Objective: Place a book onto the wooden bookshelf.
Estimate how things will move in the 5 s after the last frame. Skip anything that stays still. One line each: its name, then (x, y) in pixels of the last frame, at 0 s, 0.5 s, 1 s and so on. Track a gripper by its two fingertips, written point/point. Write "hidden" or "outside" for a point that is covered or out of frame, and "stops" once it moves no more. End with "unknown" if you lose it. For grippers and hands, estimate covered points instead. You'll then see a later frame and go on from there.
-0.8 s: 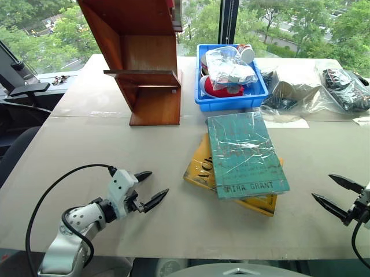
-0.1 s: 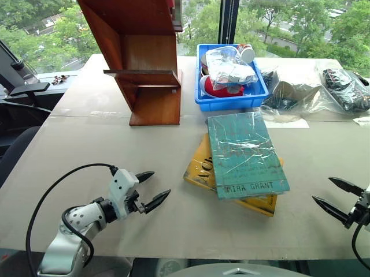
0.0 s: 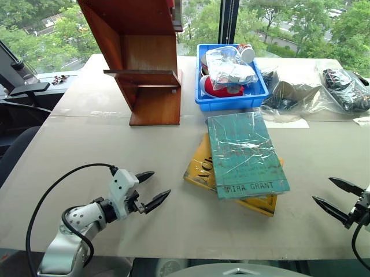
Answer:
teal Mira Grant book: (243, 154) (243, 154) (243, 154) (239, 155) (216, 157) (204, 157) (200, 157) (200, 157) (205, 137) (215, 105) (224, 72)
left gripper: (154, 172)/(171, 190) (156, 154)/(168, 177) (155, 141)/(160, 168) (154, 134)/(155, 164) (152, 136)/(153, 165) (152, 136)/(153, 165) (154, 140)/(155, 166) (167, 159)/(163, 170) (178, 152)/(172, 157) (188, 128)/(183, 132) (198, 105)/(194, 108)
right gripper: (329, 178)/(312, 196) (332, 153)/(309, 163) (298, 148)/(288, 153) (271, 146)/(270, 149) (250, 151)/(248, 153) (237, 156)/(235, 158) (239, 155)/(236, 162) (269, 148)/(262, 170) (287, 138)/(278, 165) (297, 127)/(287, 152) (308, 115)/(296, 138)

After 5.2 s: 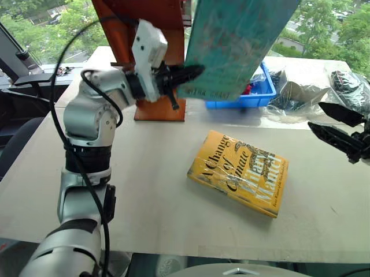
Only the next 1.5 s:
teal Mira Grant book: (232, 32) (205, 43) (178, 53) (160, 59)
left gripper: (205, 68)/(201, 72) (184, 62)/(181, 68) (163, 56)/(161, 64) (146, 54)/(145, 62)
right gripper: (318, 103)/(307, 123) (318, 89)/(311, 106) (318, 74)/(314, 89) (320, 66)/(317, 80)

